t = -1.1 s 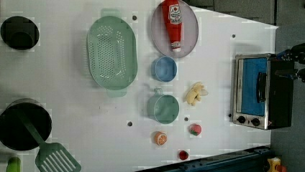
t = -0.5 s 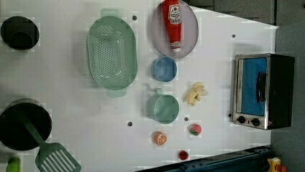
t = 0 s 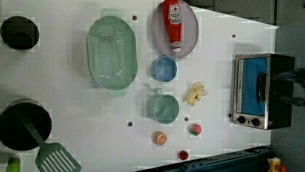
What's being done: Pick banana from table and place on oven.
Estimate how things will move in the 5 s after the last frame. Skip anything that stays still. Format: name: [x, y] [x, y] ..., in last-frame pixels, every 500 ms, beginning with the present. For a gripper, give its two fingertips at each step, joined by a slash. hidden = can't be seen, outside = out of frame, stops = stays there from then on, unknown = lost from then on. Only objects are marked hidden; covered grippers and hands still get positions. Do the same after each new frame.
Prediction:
peeled yellow toy banana: [195, 94] [195, 94] [195, 94] [194, 96] [209, 98] [243, 98] [276, 99] [293, 100] [290, 101] [286, 102] [284, 102]
black robot gripper: [272, 77]/[280, 98] [212, 86]/[223, 101] [199, 83]/[209, 97] [190, 85]/[200, 95] [206, 86]/[215, 93] [242, 86]/[250, 93] [277, 86]/[284, 93] [296, 87]/[303, 94] [293, 88]/[303, 97] [290, 88]/[302, 100] [289, 89]/[302, 101]

